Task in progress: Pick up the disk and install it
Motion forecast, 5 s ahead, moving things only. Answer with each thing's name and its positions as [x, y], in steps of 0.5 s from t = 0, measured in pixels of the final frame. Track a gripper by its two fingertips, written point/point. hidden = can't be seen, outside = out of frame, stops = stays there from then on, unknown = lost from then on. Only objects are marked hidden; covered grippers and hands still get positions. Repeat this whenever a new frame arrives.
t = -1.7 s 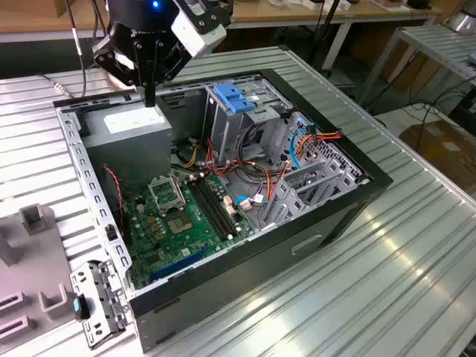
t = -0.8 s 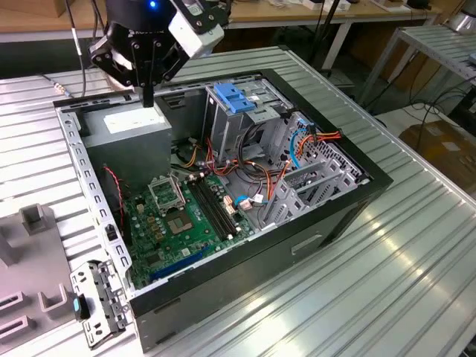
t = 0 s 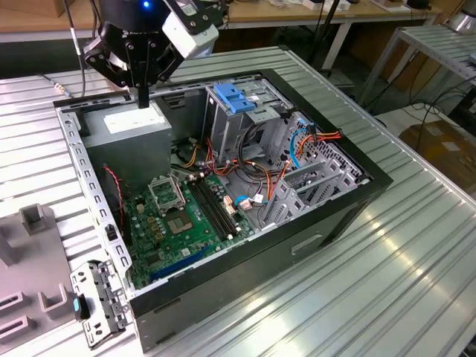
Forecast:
gripper: [145, 109]/[145, 109] [143, 110]/[143, 110] [141, 110]/[141, 110] [140, 111]/[139, 111] [138, 111]/[137, 111] [136, 111]/[135, 111] [134, 112]/[133, 112] [132, 112]/[131, 112] [129, 113]/[129, 113] [127, 113]/[127, 113] [124, 114]/[124, 114]

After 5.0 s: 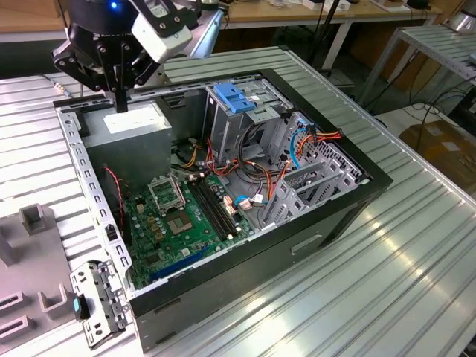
gripper: [124, 114]/[124, 114] [122, 115]/[121, 115] [120, 115]/[119, 115] [115, 116]/[115, 116] [110, 117]/[110, 117] [107, 118]/[106, 118] [103, 119]/[102, 119] [99, 120]/[99, 120] [96, 120]/[96, 121] [93, 121]/[92, 121] [88, 122]/[87, 123]

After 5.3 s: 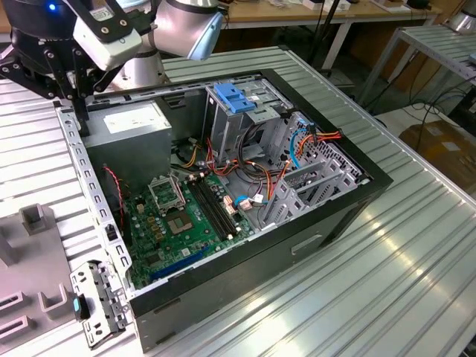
gripper: [86, 123]/[85, 123] [82, 124]/[81, 124] [78, 125]/[77, 125] [75, 126]/[74, 126] [71, 127]/[70, 127] [66, 128]/[66, 128] [62, 129]/[61, 129] [58, 130]/[58, 130] [53, 131]/[52, 131] [49, 132]/[48, 132] [44, 133]/[43, 133]

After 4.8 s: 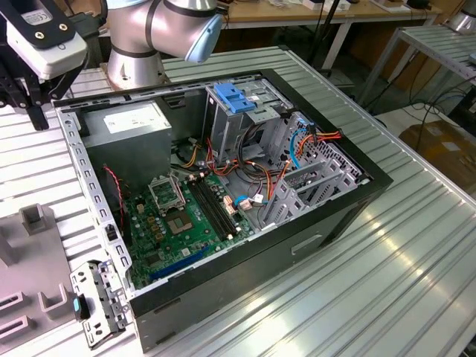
gripper: [46, 133]/[45, 133] [40, 134]/[40, 134] [36, 135]/[35, 135] [29, 136]/[28, 137] [23, 138]/[22, 138] [17, 139]/[16, 139] [1, 142]/[0, 142] outside outside outside outside

